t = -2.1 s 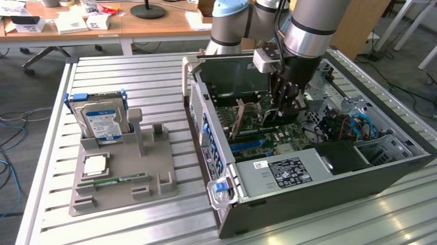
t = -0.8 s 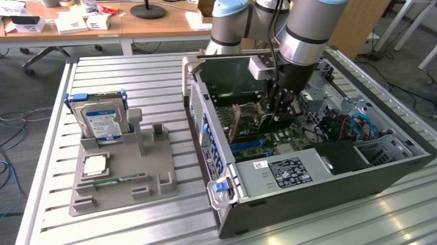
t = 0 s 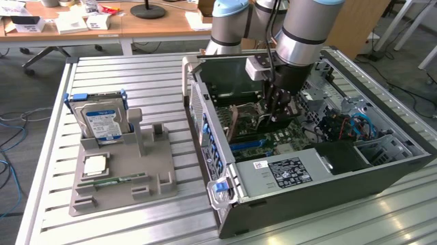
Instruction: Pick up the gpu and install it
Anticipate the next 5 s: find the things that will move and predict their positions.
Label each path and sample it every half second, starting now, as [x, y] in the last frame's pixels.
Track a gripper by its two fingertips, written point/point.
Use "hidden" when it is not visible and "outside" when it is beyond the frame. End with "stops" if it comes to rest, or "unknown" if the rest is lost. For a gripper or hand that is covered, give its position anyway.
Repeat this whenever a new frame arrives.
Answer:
gripper: [268, 119]/[271, 124] [266, 120]/[269, 125] [265, 121]/[268, 126] [263, 121]/[266, 126] [262, 121]/[264, 127] stops

